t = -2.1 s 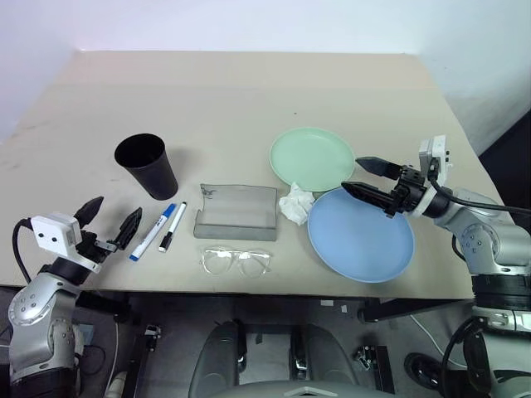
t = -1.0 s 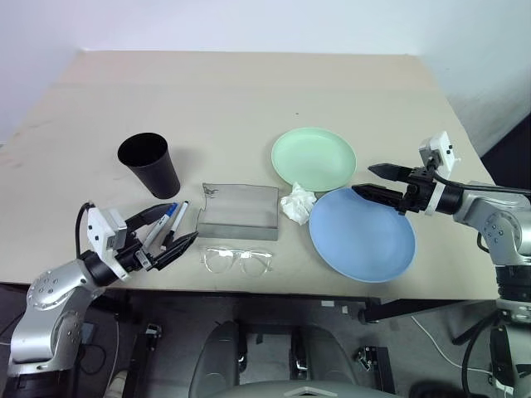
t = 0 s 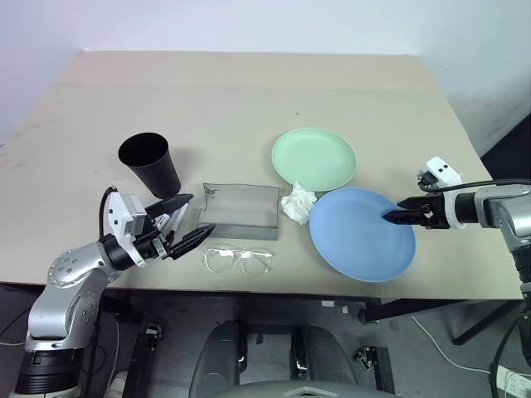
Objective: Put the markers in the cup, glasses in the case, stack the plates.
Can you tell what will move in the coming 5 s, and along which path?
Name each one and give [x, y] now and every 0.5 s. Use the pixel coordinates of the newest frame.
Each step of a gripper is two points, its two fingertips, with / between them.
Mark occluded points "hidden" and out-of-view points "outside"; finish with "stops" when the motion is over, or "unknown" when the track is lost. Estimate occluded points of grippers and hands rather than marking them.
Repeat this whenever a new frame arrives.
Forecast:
blue plate: [362, 235] [364, 230] [357, 200] [325, 146] [318, 145] [313, 146] [312, 149] stops
right gripper: [397, 204]/[382, 216] [396, 199]/[389, 205] [392, 168]/[387, 171] [365, 132]/[360, 135] [356, 135]/[352, 137] [349, 140]/[345, 144] [343, 150]/[336, 161] [337, 160]/[326, 178] [321, 181]/[310, 203] [310, 193]/[296, 215] [309, 196]/[298, 214]

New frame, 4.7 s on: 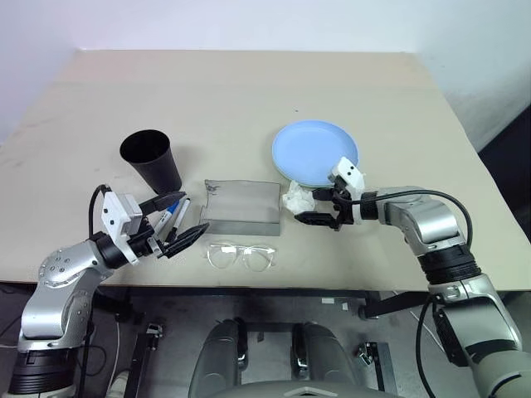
crumpled white tissue: [297, 203] [297, 203] [296, 197] [311, 149] stops
left gripper: [186, 193]/[209, 223] [190, 189]/[213, 220] [189, 190]/[212, 220] [187, 188]/[212, 216] [182, 187]/[206, 215] [175, 189]/[199, 217] [175, 187]/[199, 217] [181, 186]/[205, 216] [180, 190]/[204, 219] stops
right gripper: [309, 194]/[294, 217] [309, 197]/[300, 211] [307, 200]/[302, 204] [320, 155]/[315, 158] [319, 133]/[306, 147] [286, 166]/[280, 193] [254, 216]/[257, 247] [237, 242]/[237, 272] [231, 249]/[231, 278] [232, 255]/[231, 269] [231, 249]/[230, 258]

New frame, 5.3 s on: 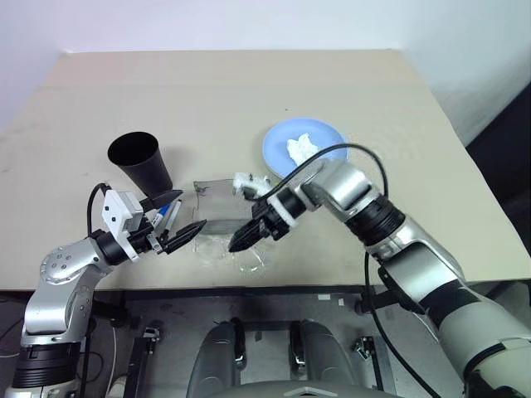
clear glasses: [231, 251] [226, 200] [222, 210] [226, 219] [228, 224] stops
gray glasses case: [237, 211] [237, 211] [234, 212] [229, 213] [230, 216] [231, 217] [231, 217] [231, 217] [231, 219] [231, 224] [230, 230]
left gripper: [183, 192]/[207, 220] [149, 202]/[177, 229] [127, 221]/[160, 247] [128, 220]/[162, 246] [136, 211]/[169, 237] [139, 209]/[172, 234] [142, 211]/[173, 237] [147, 210]/[177, 236] [148, 211]/[178, 236] [144, 214]/[175, 239] [131, 206]/[163, 231]
right gripper: [230, 246]/[229, 251] [227, 195]/[225, 199] [220, 206]/[220, 211] [224, 212]/[225, 222] [225, 209]/[227, 230] [220, 196]/[220, 223] [223, 173]/[222, 188] [233, 167]/[231, 172] [234, 180]/[232, 184] [233, 195]/[230, 200] [234, 212]/[233, 216]

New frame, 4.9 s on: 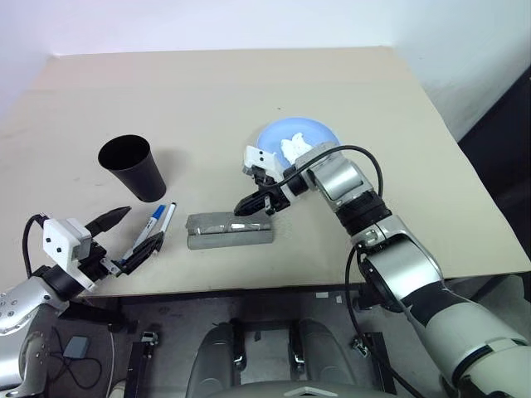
gray glasses case: [230, 230] [230, 231] [231, 231] [232, 231] [235, 230] [242, 228] stops
blue-capped marker: [152, 232] [152, 232] [152, 232] [152, 232] [150, 232] [146, 230] [147, 233] [163, 194] [153, 105] [120, 70] [137, 97]
left gripper: [131, 207]/[163, 232] [129, 198]/[163, 222] [130, 208]/[164, 229] [111, 231]/[146, 242] [124, 228]/[150, 238] [141, 227]/[151, 231] [147, 231]/[154, 234] [168, 190]/[175, 191] [151, 106]/[160, 114] [117, 71]/[128, 76] [132, 94]/[143, 98]
right gripper: [235, 210]/[234, 214] [228, 225]/[227, 229] [228, 221]/[227, 225] [251, 193]/[251, 197] [267, 186]/[265, 190] [273, 183]/[272, 187] [276, 182]/[275, 186] [276, 181]/[275, 185] [276, 179]/[275, 183] stops

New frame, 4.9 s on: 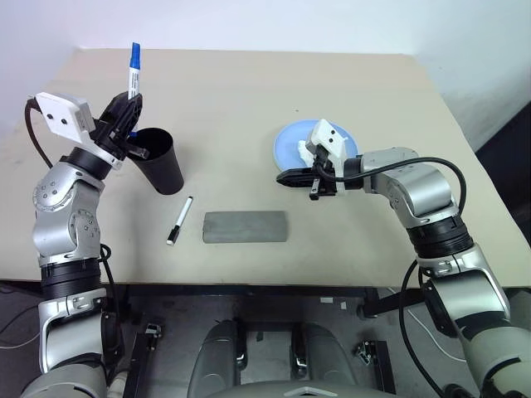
blue-capped marker: [134, 90] [149, 124] [150, 163] [150, 163] [150, 163] [150, 163] [150, 163] [150, 163] [150, 163] hidden hidden
black-capped marker: [173, 226] [173, 226] [173, 226] [173, 226] [173, 226] [173, 226] [176, 224] [179, 221] [186, 207] [203, 157] [184, 124]
left gripper: [131, 92]/[141, 95] [134, 104]/[153, 110] [130, 113]/[168, 129] [120, 136]/[158, 155] [133, 191]/[167, 206] [151, 202]/[183, 212] [164, 210]/[185, 216] [176, 220]/[184, 223] [183, 209]/[189, 212] [198, 163]/[205, 167] [178, 128]/[188, 132]
right gripper: [277, 176]/[276, 180] [279, 174]/[277, 178] [280, 171]/[279, 175] [284, 157]/[283, 161] [290, 150]/[286, 170] [301, 147]/[290, 175] [304, 147]/[292, 176] [305, 148]/[293, 177] stops

